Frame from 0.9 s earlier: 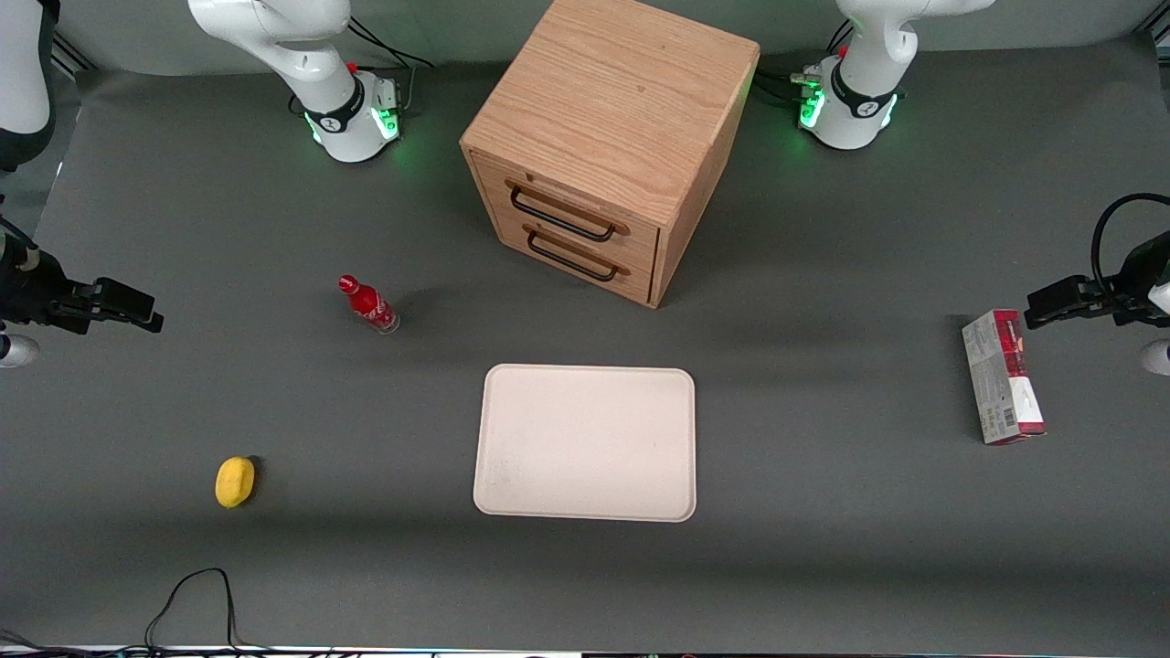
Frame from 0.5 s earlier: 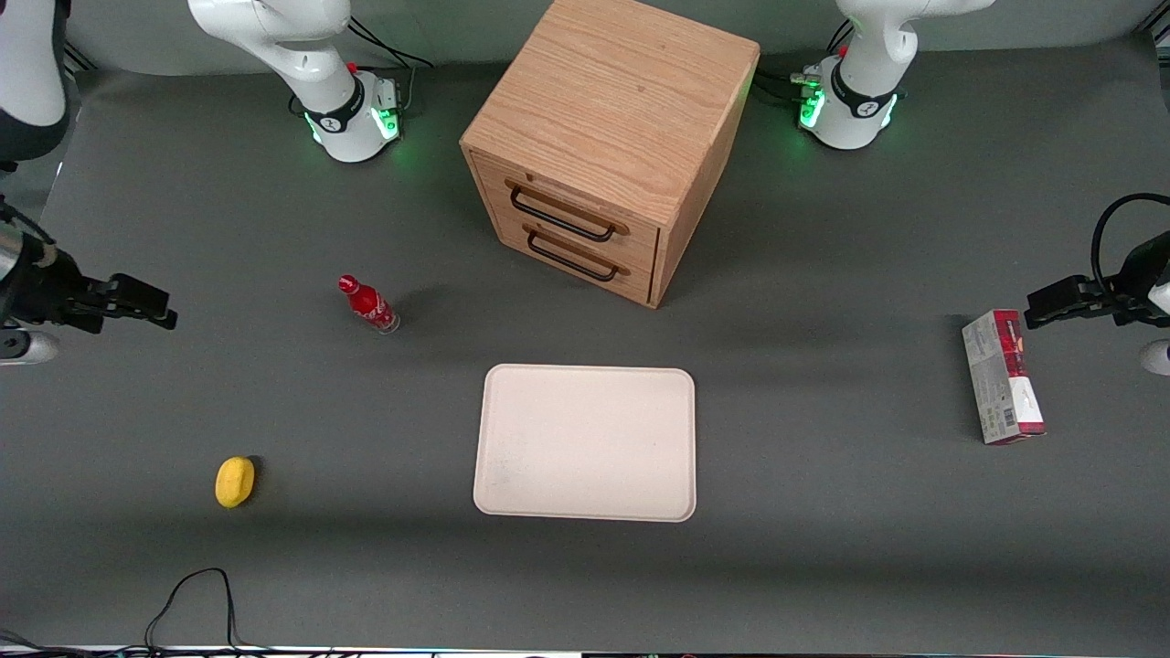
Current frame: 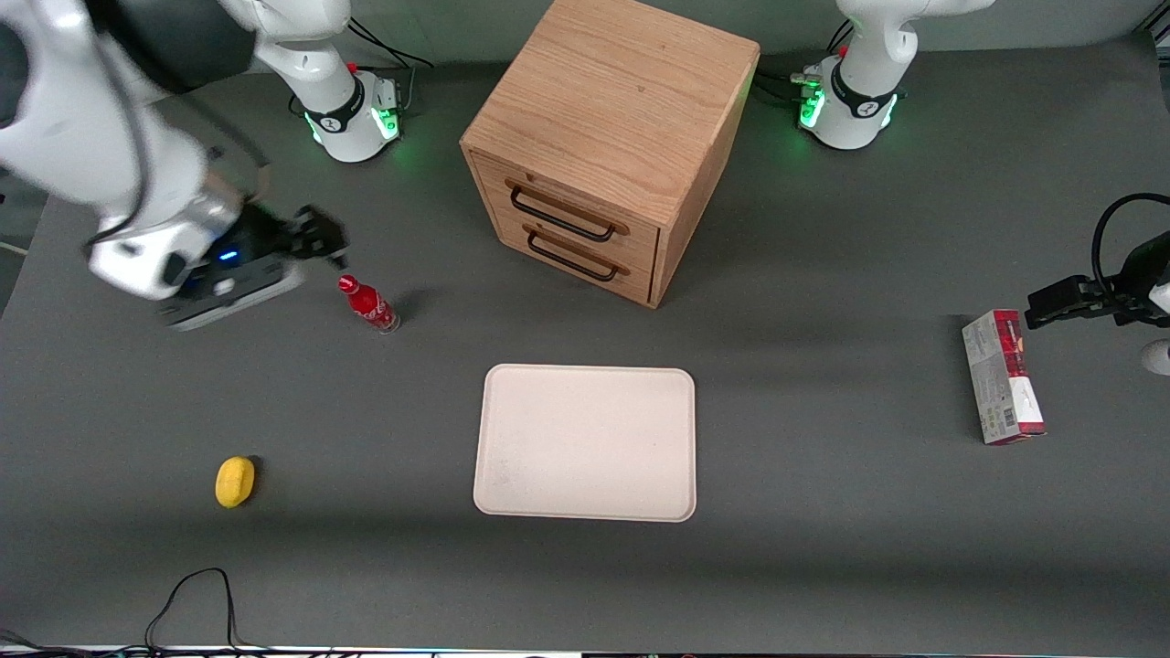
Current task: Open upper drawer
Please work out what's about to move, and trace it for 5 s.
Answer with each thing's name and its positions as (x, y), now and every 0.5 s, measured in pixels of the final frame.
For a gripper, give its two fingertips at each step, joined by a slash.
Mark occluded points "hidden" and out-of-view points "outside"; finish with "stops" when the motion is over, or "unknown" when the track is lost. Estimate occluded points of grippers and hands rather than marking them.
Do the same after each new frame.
wooden upper drawer with black handle: (589, 159) (589, 159) (589, 159) (589, 159) (589, 159) (581, 173) (567, 201) (550, 232) (534, 262) stops
gripper: (265, 279)/(334, 254) (434, 226)/(485, 180) (517, 221)/(550, 168) (521, 242)/(549, 190) (524, 256)/(551, 206) (518, 278)/(545, 228) (469, 341)/(499, 290) (441, 376)/(475, 326) (342, 430)/(395, 378) (151, 327)/(224, 303) (118, 244)/(192, 232)

